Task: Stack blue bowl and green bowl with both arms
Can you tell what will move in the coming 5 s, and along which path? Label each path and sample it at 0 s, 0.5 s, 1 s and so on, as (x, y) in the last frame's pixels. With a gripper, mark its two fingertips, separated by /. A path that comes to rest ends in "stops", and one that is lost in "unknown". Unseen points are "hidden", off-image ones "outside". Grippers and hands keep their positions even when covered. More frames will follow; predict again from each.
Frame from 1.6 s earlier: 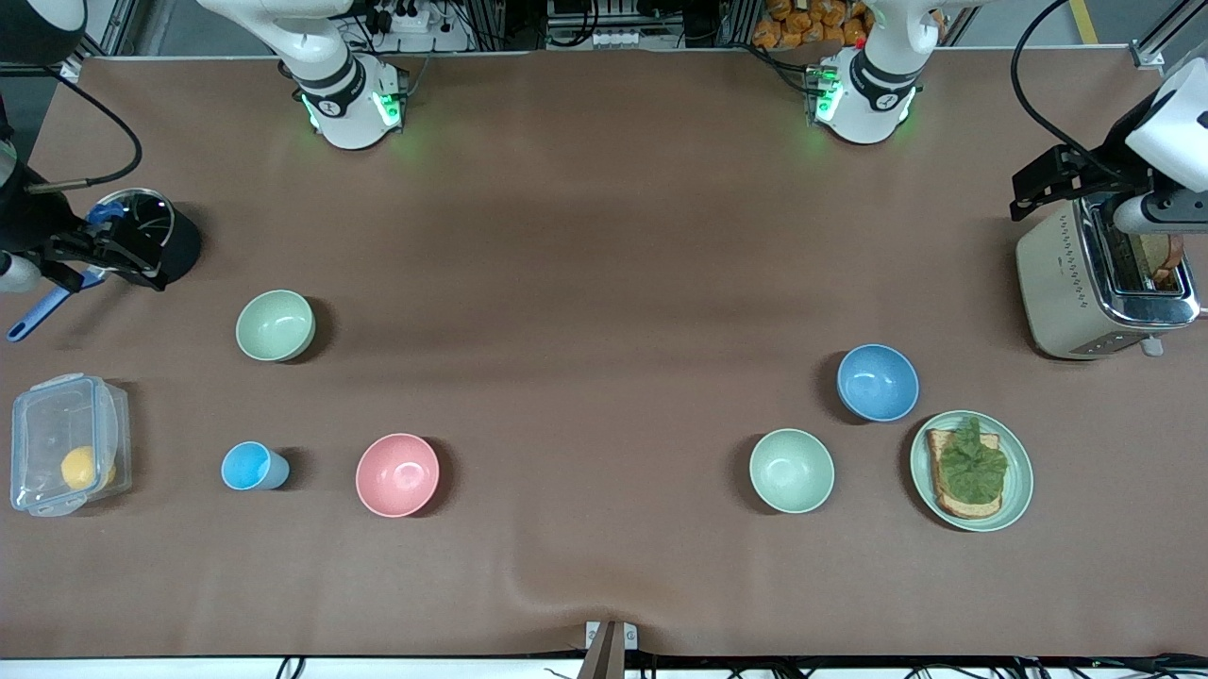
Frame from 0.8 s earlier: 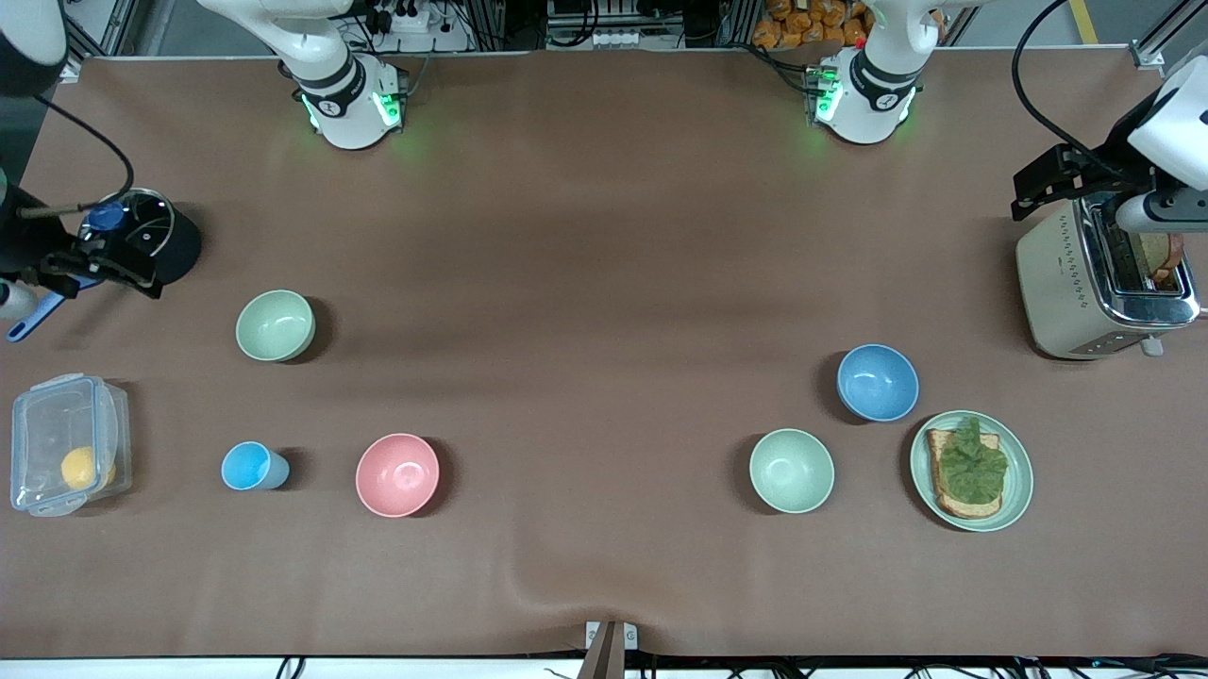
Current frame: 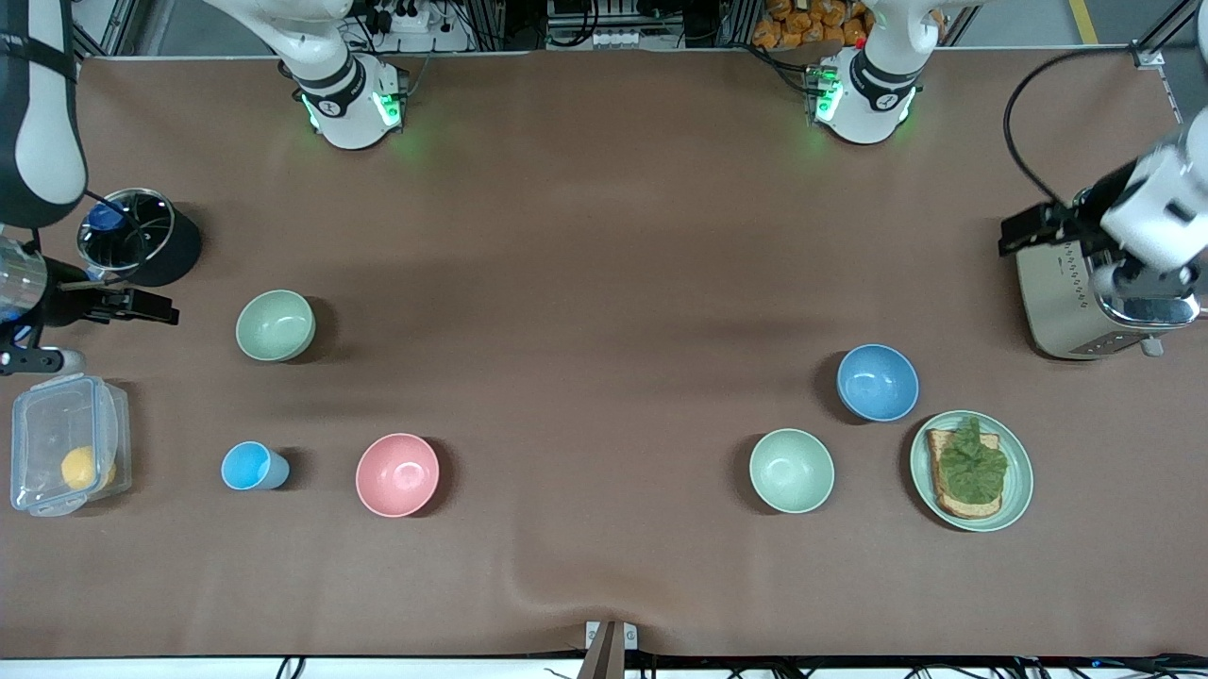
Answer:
green bowl: (276, 326) (276, 326) (276, 326) (276, 327) (277, 328) (280, 332) (291, 337) (323, 336) (390, 327) (474, 312) (558, 298)
blue bowl: (878, 383) (878, 383) (878, 383) (878, 383) (878, 383) (878, 383) (878, 383) (877, 386) (865, 383) (846, 373) (827, 363)
robot's left gripper: (1002, 253)/(1076, 252) (960, 335)/(1023, 333) (927, 375)/(983, 374) (905, 376)/(957, 375) (892, 378)/(942, 377) (890, 388)/(940, 387) (891, 390)/(941, 389) (896, 391)/(918, 388) (911, 394)/(914, 393) (916, 385)/(919, 385) (860, 353)/(863, 352)
robot's right gripper: (112, 318)/(175, 318) (142, 331)/(196, 329) (179, 341)/(225, 340) (218, 341)/(247, 342) (234, 339)/(250, 339) (247, 341)/(249, 341) (253, 337)/(255, 337) (287, 334)/(289, 335) (347, 325)/(349, 326) (441, 307)/(442, 308) (533, 280)/(535, 281)

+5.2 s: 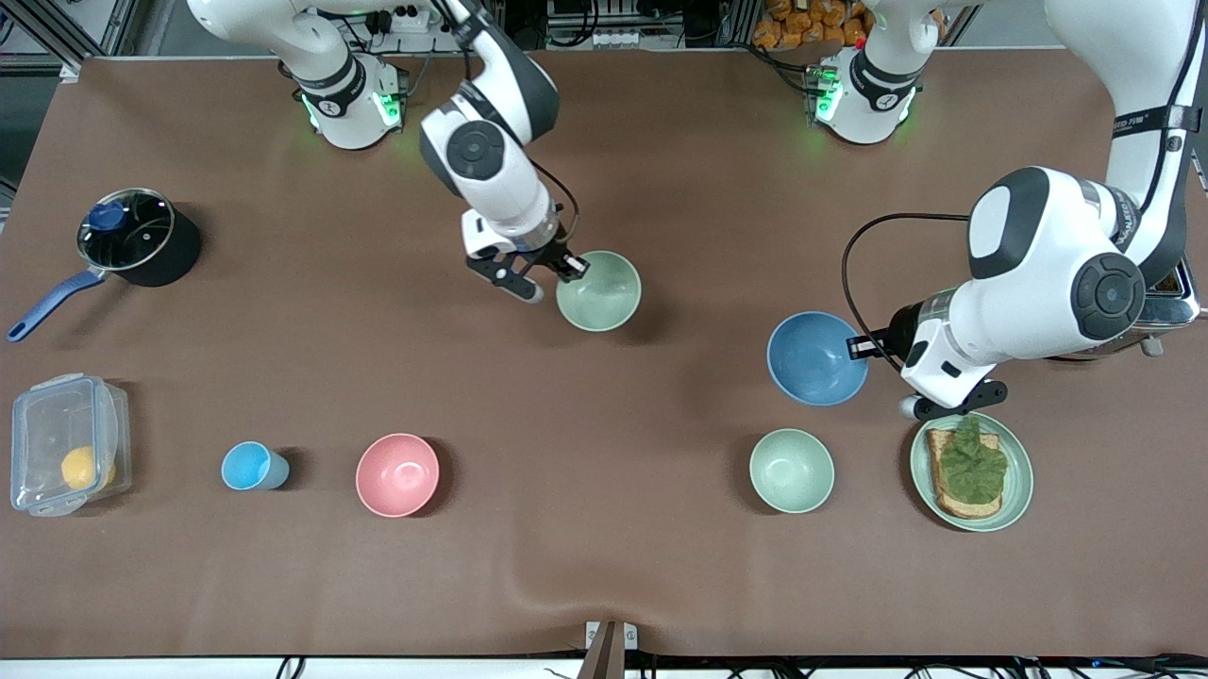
green bowl: (598, 290) (585, 301) (578, 306) (578, 306) (578, 306) (578, 306) (578, 306) hidden (578, 306) stops
blue bowl: (817, 358) (817, 361) (815, 362) (810, 364) (772, 357) (665, 334) (598, 320) (576, 311) stops
robot's left gripper: (852, 350)/(855, 350) (851, 353)/(854, 352) (850, 353)/(853, 352) (844, 354)/(847, 354) (808, 347)/(811, 346) (699, 321)/(702, 320) (627, 309)/(630, 308) (606, 296)/(609, 295) (603, 293)/(607, 291) (587, 301)/(618, 290) (639, 348)/(688, 324)
robot's right gripper: (566, 276)/(568, 277) (555, 288)/(557, 289) (545, 289)/(557, 296) (529, 279)/(567, 302) (490, 292)/(523, 326) (485, 300)/(507, 341) (505, 303)/(521, 345) (524, 304)/(536, 348) stops

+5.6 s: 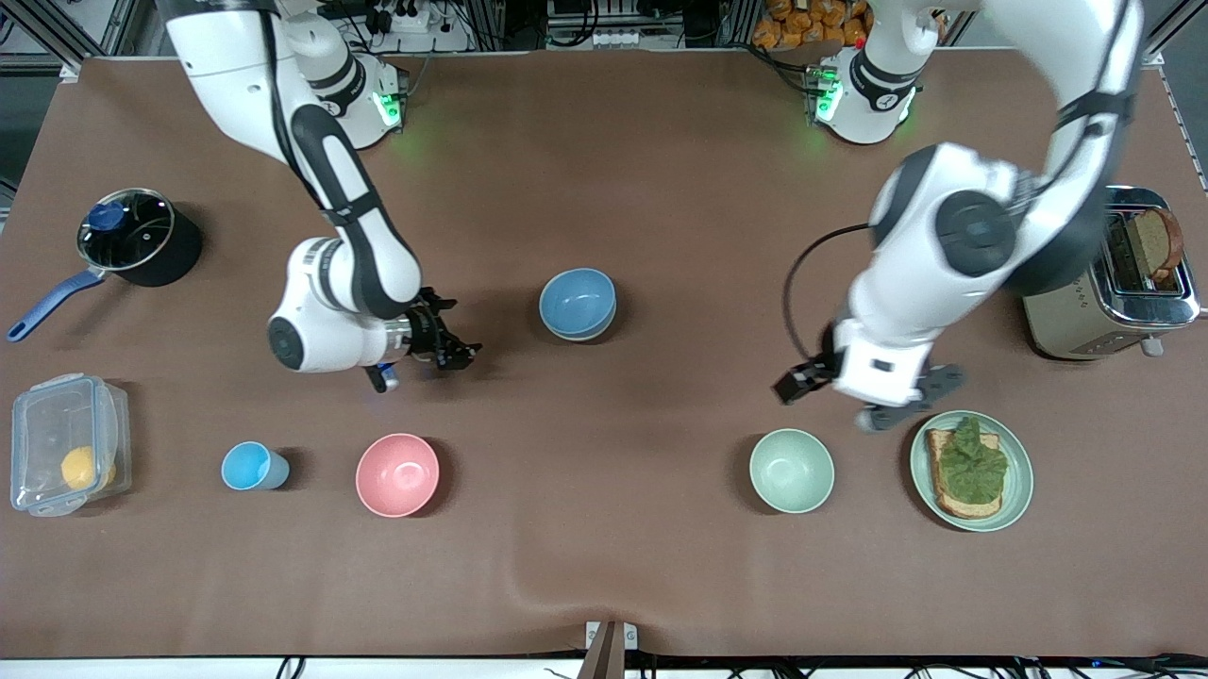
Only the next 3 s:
robot's left gripper: (786, 398)/(838, 369) (873, 352)/(938, 332) (934, 284)/(1006, 270) (994, 251)/(1069, 246) (998, 233)/(1077, 230) (1005, 203)/(1087, 207) (1001, 193)/(1084, 198)
robot's right gripper: (456, 305)/(479, 345) (407, 306)/(437, 341) (298, 313)/(334, 341) (231, 310)/(277, 333) (169, 293)/(228, 300) (113, 272)/(181, 274) (119, 270)/(190, 270)

